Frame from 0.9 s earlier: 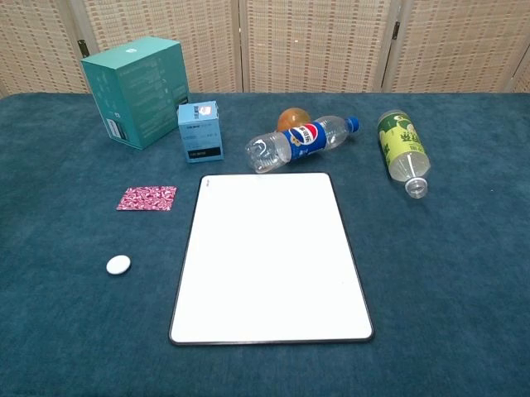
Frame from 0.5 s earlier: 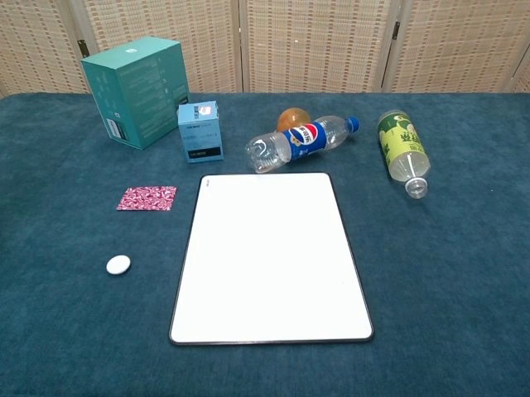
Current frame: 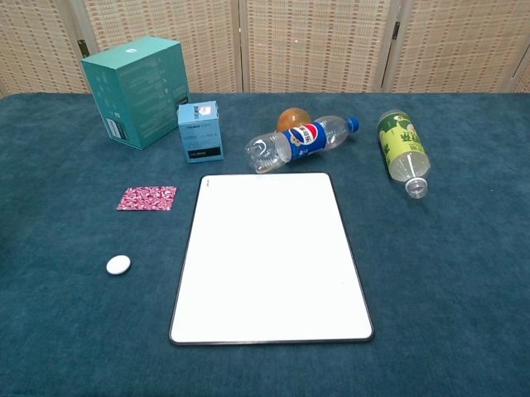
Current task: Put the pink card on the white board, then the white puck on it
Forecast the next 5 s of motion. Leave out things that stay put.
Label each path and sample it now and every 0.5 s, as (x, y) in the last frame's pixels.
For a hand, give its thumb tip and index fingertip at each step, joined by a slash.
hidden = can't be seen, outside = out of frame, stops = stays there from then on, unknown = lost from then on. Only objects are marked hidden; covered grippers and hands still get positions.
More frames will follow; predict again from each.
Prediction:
pink patterned card: (147, 198) (147, 198) (147, 198) (147, 198) (147, 198) (147, 198) (147, 198) (149, 196) (179, 196) (217, 209) (233, 225)
silver robot hand: outside (34, 179)/(61, 131) (111, 192)/(135, 154) (136, 206)/(158, 171) (140, 212)/(160, 181) (142, 213)/(159, 186) (144, 212)/(158, 187) (146, 209)/(160, 184) (173, 210)/(191, 181) (208, 225)/(231, 193) (211, 231)/(240, 193)

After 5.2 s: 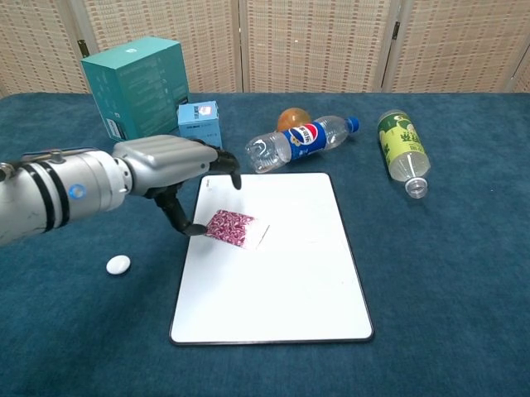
white puck: (118, 265) (118, 265) (118, 265) (118, 265) (118, 265) (124, 259) (139, 244) (201, 227) (236, 222) (244, 228) (244, 229)
silver robot hand: (206, 230)/(238, 188) (144, 246)/(171, 214) (114, 268)/(140, 238) (110, 280)/(133, 253) (112, 278)/(131, 256) (119, 269)/(135, 251) (133, 254)/(149, 236) (195, 238)/(210, 219) (232, 233)/(245, 215) (238, 229)/(267, 192) (165, 177)/(191, 132)

